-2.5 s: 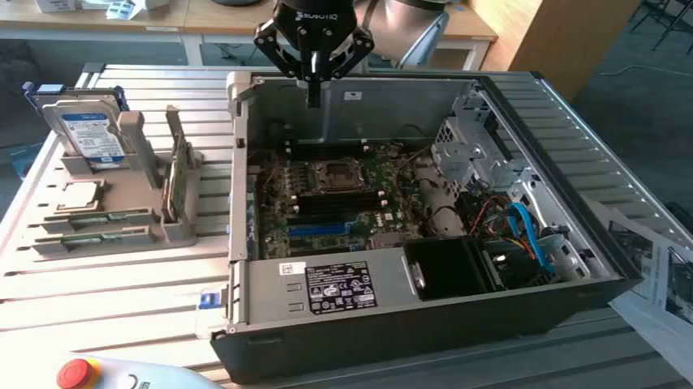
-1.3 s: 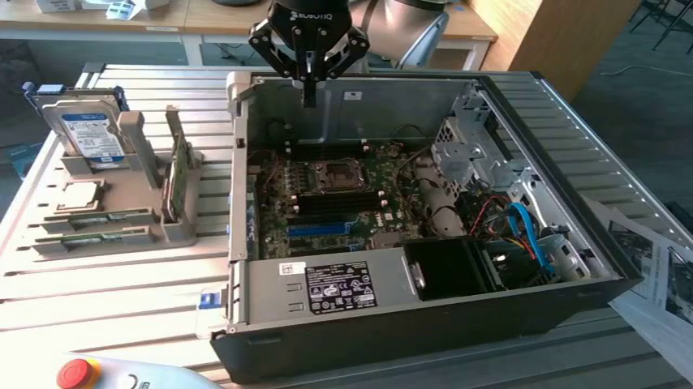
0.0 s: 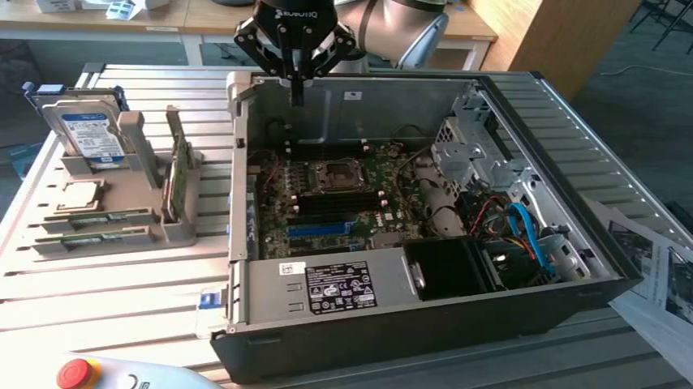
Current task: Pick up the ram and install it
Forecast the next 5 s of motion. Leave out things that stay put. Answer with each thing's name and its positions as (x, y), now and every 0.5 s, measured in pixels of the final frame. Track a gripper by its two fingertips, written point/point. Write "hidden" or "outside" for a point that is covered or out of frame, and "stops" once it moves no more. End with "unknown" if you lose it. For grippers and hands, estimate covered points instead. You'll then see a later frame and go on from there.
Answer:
gripper: (294, 103)/(294, 103) (287, 102)/(287, 102) (279, 102)/(278, 102) (270, 102)/(269, 102) (260, 102)/(259, 102) (248, 102)/(248, 102) (237, 102)/(236, 102) (228, 102)/(227, 102) (218, 102)/(218, 102) (207, 103)/(207, 103) (196, 103)/(195, 103)

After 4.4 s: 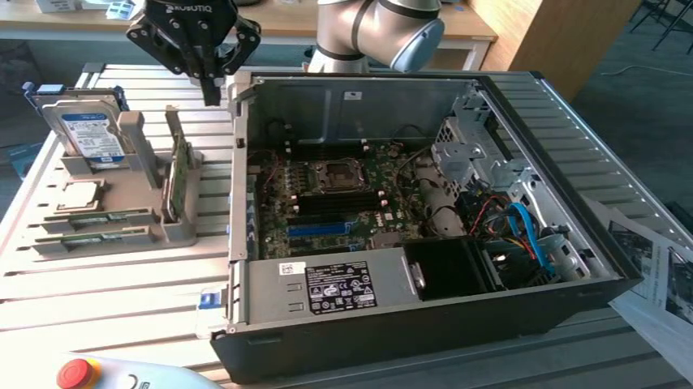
gripper: (210, 103)/(209, 103) (198, 103)/(197, 103) (186, 103)/(186, 103) (174, 103)/(174, 103) (161, 103)/(161, 103) (148, 103)/(147, 103) (134, 104)/(134, 104) (121, 104)/(121, 104) (108, 104)/(108, 104) (96, 104)/(96, 104) (84, 105)/(84, 105)

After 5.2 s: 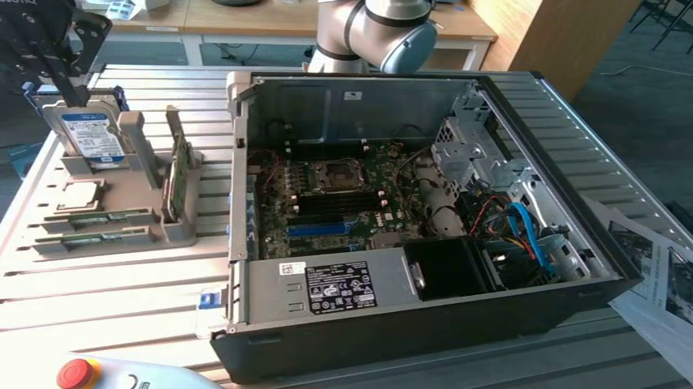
gripper: (80, 105)/(79, 105) (68, 105)/(68, 105) (56, 105)/(56, 105) (47, 105)/(47, 105) (47, 105)/(47, 105) (47, 105)/(47, 105) (48, 104)/(48, 104) (48, 104)/(48, 104) (49, 106)/(48, 106) stops

